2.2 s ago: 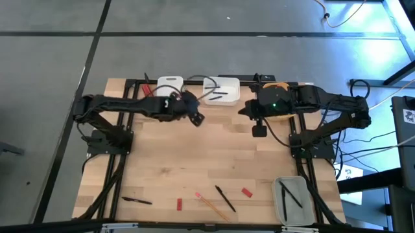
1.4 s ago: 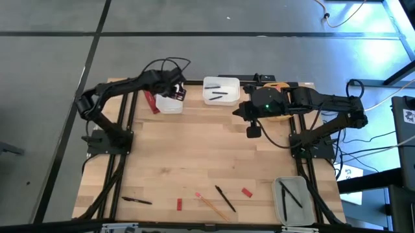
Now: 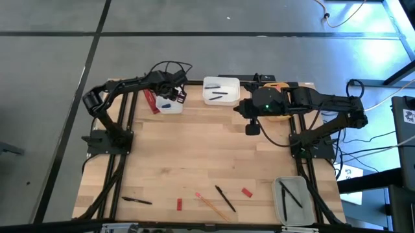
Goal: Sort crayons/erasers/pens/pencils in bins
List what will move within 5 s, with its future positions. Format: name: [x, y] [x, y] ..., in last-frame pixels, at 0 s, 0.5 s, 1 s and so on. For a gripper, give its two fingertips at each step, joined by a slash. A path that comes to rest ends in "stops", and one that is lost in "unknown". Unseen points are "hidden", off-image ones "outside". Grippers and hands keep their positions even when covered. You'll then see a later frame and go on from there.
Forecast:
robot's left gripper: [167, 94]/[172, 96] [178, 113]/[181, 117] [176, 142]/[178, 147] [175, 153]/[177, 159] [181, 160]/[181, 166] [181, 158]/[181, 164] [181, 158]/[181, 164] [180, 161]/[180, 168] stops
robot's right gripper: [234, 110]/[234, 109] [236, 116]/[236, 116] [243, 165]/[243, 165] [246, 190]/[246, 189] [244, 187]/[243, 182] [227, 180]/[230, 176] [225, 192]/[228, 188] [222, 193]/[225, 189] [219, 193]/[222, 189] stops

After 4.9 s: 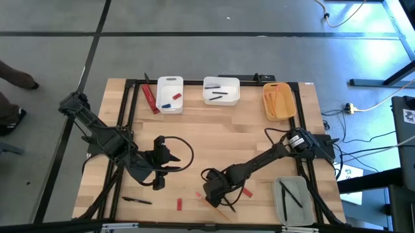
black pen: [225, 198] [228, 196] [231, 193] [235, 187] [235, 179] [230, 176] stops
robot's right gripper: [218, 192]/[221, 188] [219, 191]/[220, 189] [220, 190]/[221, 188] [224, 182]/[225, 179] [226, 173]/[227, 171] [230, 161]/[231, 159] [229, 159]/[230, 157] [226, 155]/[227, 153] [225, 154]/[225, 153] [222, 166]/[224, 160] [217, 173]/[219, 167]

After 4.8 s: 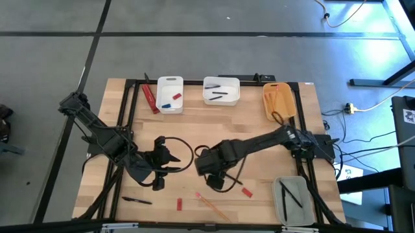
black pen: [230, 176] [230, 176] [230, 176] [230, 176] [230, 176] [230, 176] [229, 174] [227, 171] [231, 170] [239, 168] hidden
robot's left gripper: [180, 162]/[180, 168] [179, 166]/[178, 172] [179, 166]/[178, 172] [179, 166]/[179, 172] [179, 166]/[179, 172] [179, 166]/[179, 172] [179, 166]/[179, 172] [179, 166]/[179, 172] [179, 166]/[179, 172] [182, 168]/[182, 175] [194, 174]/[193, 181]
robot's right gripper: [218, 170]/[220, 164] [218, 177]/[220, 171] [217, 174]/[218, 168] [225, 174]/[227, 168] [222, 175]/[224, 169] [223, 176]/[224, 170] [222, 173]/[223, 171] [222, 172]/[222, 171] [220, 169]/[221, 167] [230, 166]/[231, 164] [247, 180]/[248, 178]

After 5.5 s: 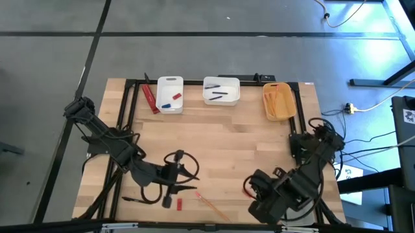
robot's left gripper: [199, 180]/[197, 187] [201, 182]/[199, 190] [203, 180]/[201, 188] [203, 180]/[201, 188] [203, 180]/[201, 188] [201, 173]/[200, 181] [187, 167]/[187, 174] [179, 171]/[180, 177] [181, 179]/[182, 185] stops
robot's right gripper: [259, 196]/[260, 194] [282, 185]/[284, 184] [283, 192]/[285, 192] [282, 192]/[284, 192] [283, 191]/[286, 190] [281, 188]/[286, 186] [256, 189]/[259, 184] [254, 208]/[254, 201] [248, 203]/[249, 197] [247, 202]/[248, 196] [243, 198]/[246, 189]

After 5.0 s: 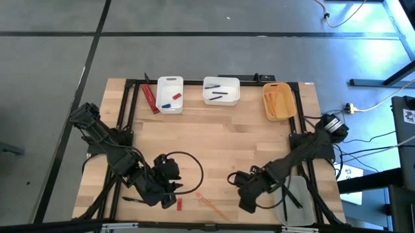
robot's left gripper: [181, 179]/[182, 185] [181, 179]/[182, 185] [181, 179]/[182, 185] [181, 179]/[182, 185] [181, 179]/[182, 185] [181, 179]/[182, 185] [181, 179]/[182, 185] [182, 176]/[184, 182] [182, 164]/[184, 170] [178, 143]/[181, 148] [179, 131]/[182, 136]
robot's right gripper: [243, 198]/[246, 189] [244, 194]/[248, 187] [245, 194]/[248, 187] [243, 193]/[247, 187] [243, 193]/[247, 187] [245, 191]/[246, 188] [241, 189]/[242, 187] [234, 173]/[235, 170] [222, 144]/[223, 141] [199, 116]/[200, 113] [183, 93]/[184, 90]

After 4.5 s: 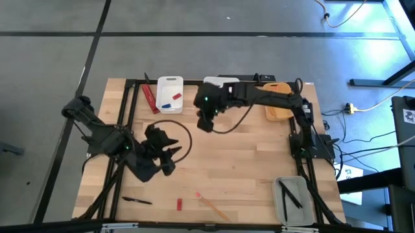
red eraser: hidden [184, 96] [175, 98] [174, 99] [174, 99] [174, 100] hidden hidden [169, 106] stops
robot's left gripper: [178, 143]/[181, 148] [179, 131]/[182, 136] [176, 125]/[180, 129] [171, 106]/[176, 109] [171, 103]/[176, 107] [171, 103]/[176, 107] [171, 103]/[176, 107] [172, 108]/[177, 111] [166, 129]/[169, 134] [162, 155]/[165, 161] [163, 174]/[164, 180]
robot's right gripper: [199, 116]/[200, 113] [183, 93]/[184, 90] [173, 96]/[174, 93] [173, 97]/[174, 94] [174, 99]/[174, 97] [173, 99]/[174, 97] [173, 100]/[175, 95] [175, 101]/[177, 93] [200, 109]/[199, 100] [214, 146]/[210, 135] [217, 177]/[216, 165]

